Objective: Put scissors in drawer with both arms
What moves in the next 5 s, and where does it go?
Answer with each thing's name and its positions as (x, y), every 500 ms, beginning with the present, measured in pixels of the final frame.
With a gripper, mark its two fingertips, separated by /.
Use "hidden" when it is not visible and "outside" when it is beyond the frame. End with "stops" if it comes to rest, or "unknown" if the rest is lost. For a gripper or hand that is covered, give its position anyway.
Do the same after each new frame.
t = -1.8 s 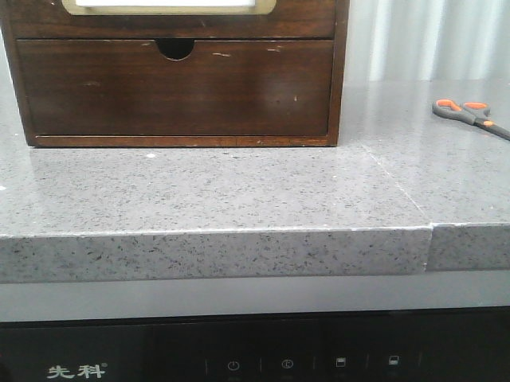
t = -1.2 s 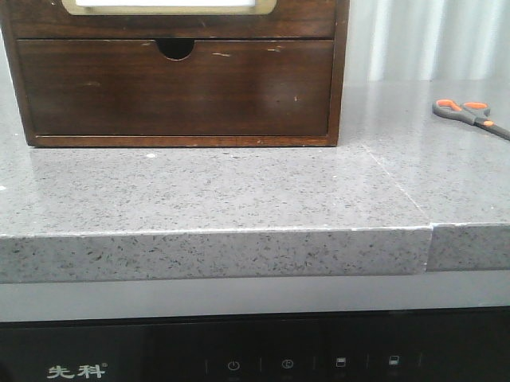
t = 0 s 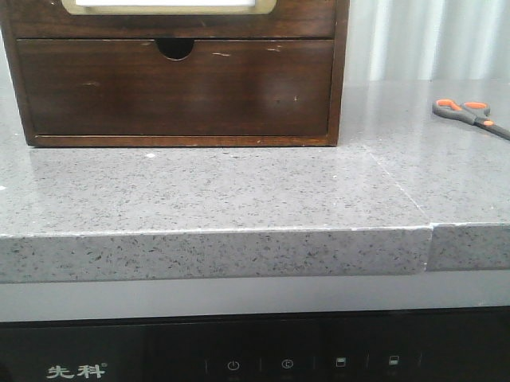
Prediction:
wooden drawer with white handle: (172, 16) (172, 16) (172, 16) (172, 16) (172, 16) (172, 16) (172, 16) (172, 14) (174, 11) (176, 19) (177, 26)
left gripper: outside outside outside outside (22, 51)/(18, 45) (84, 43)/(75, 10) (114, 26)/(109, 0) (102, 17)/(99, 0) (63, 8)/(61, 0) (39, 31)/(37, 22) (31, 84)/(27, 70)

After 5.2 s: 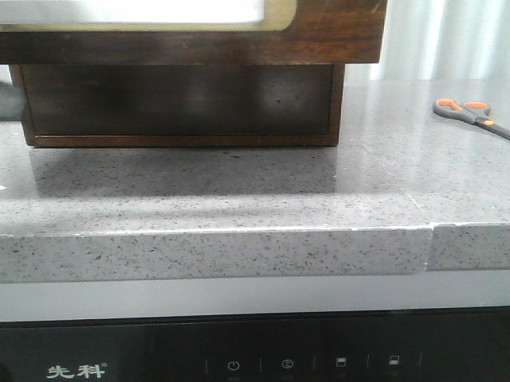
grey and orange scissors: (474, 117) (474, 117) (474, 117) (474, 117) (474, 117) (474, 117) (474, 117) (474, 117) (474, 117) (475, 103) (475, 84)
right gripper: outside outside outside outside outside outside outside outside (472, 112)/(508, 111) (478, 104)/(508, 103) (486, 93)/(508, 94)

